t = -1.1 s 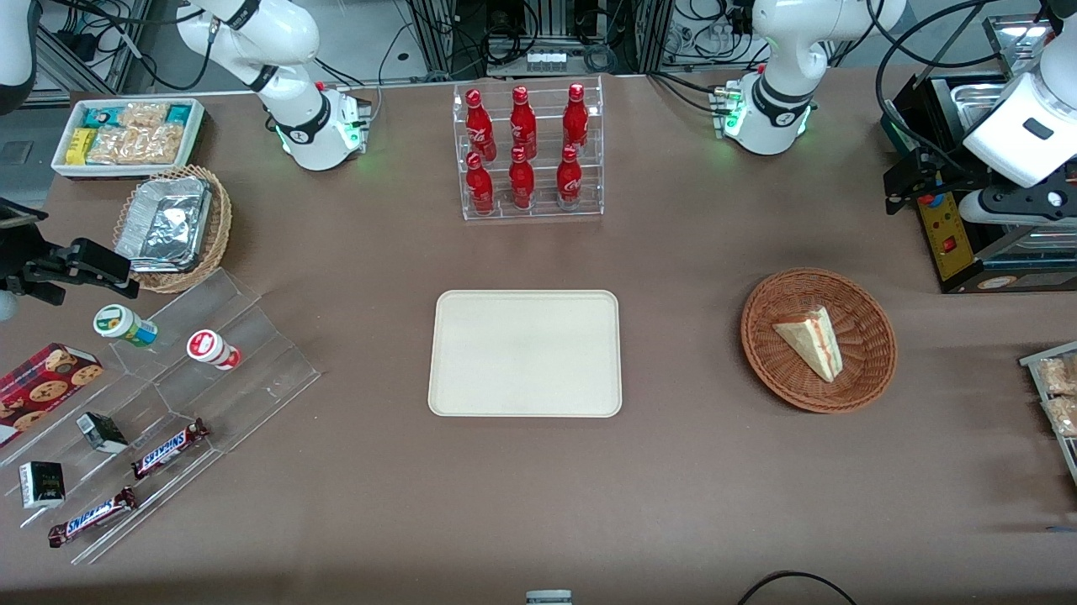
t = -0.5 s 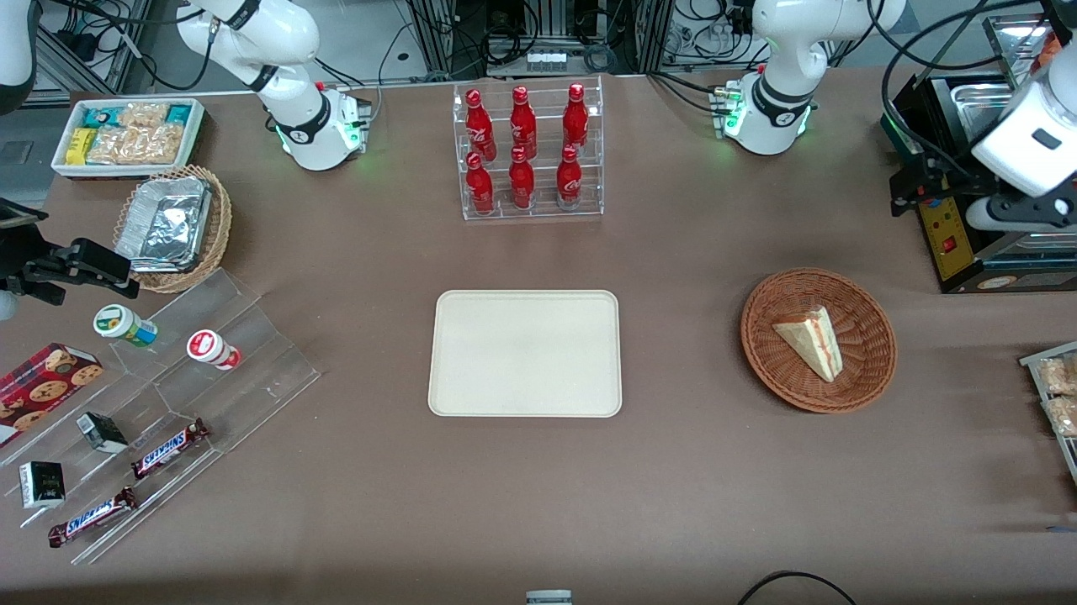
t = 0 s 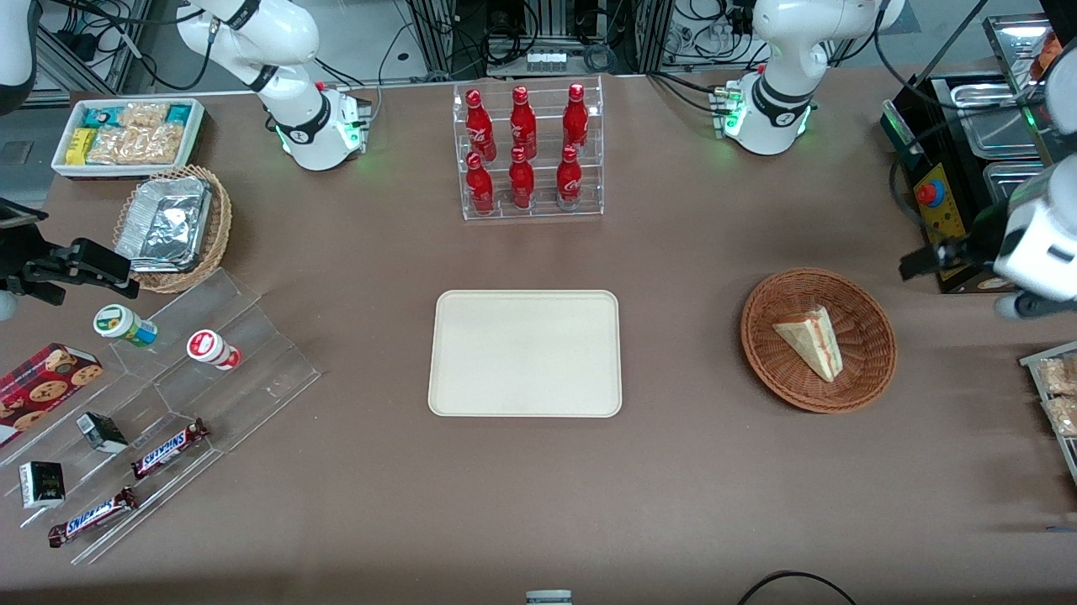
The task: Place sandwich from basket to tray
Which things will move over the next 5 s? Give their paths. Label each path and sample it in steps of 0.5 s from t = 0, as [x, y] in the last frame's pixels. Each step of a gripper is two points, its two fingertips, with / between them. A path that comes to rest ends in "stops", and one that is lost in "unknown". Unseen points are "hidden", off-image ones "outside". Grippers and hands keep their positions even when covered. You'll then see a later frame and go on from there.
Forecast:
triangular sandwich: [813, 341] [813, 341] [813, 341] [813, 341] [813, 341] [813, 341] [814, 341] [811, 340] [756, 326] [701, 313] [647, 310]
gripper: [904, 274]/[966, 259] [865, 316]/[909, 285] [832, 337]/[863, 302] [818, 341]/[845, 307] [801, 342]/[829, 310] [803, 340]/[835, 310] [802, 338]/[822, 319] [814, 329]/[824, 321] [793, 297]/[804, 292] [719, 277]/[731, 274] [640, 280]/[652, 279]

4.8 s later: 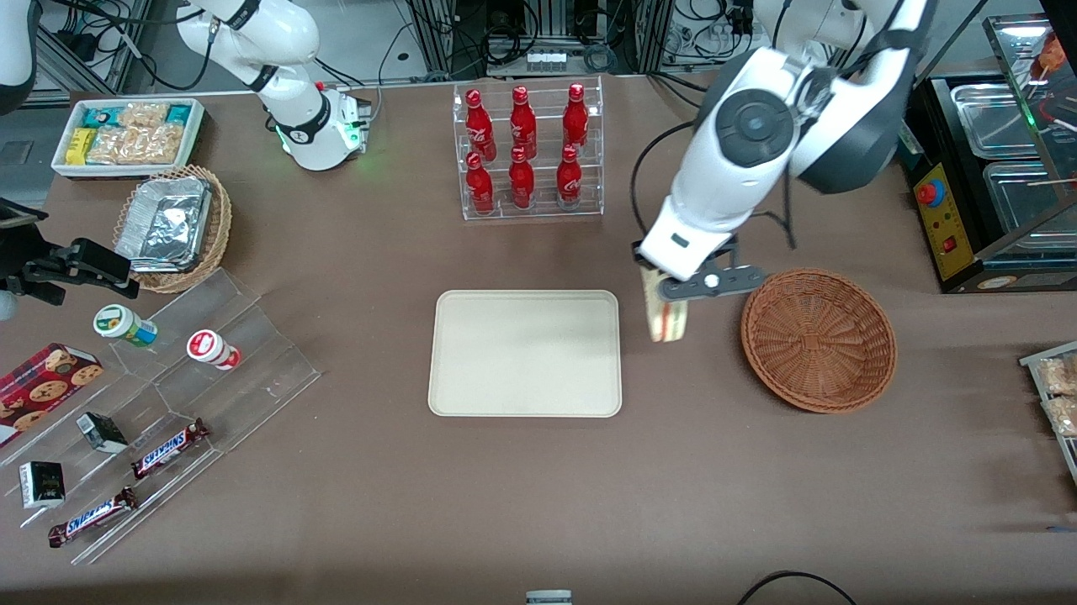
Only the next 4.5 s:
triangular sandwich: [665, 304] [612, 321] [588, 338] [581, 345] [576, 346] stops
gripper: [664, 270]/[677, 269] [600, 291]/[612, 291] [590, 317]/[600, 316] [575, 327]/[586, 327] [573, 329]/[585, 329] [559, 333]/[595, 333] [562, 315]/[615, 315] [637, 238]/[702, 240] [782, 203]/[855, 208] [881, 175]/[956, 173]

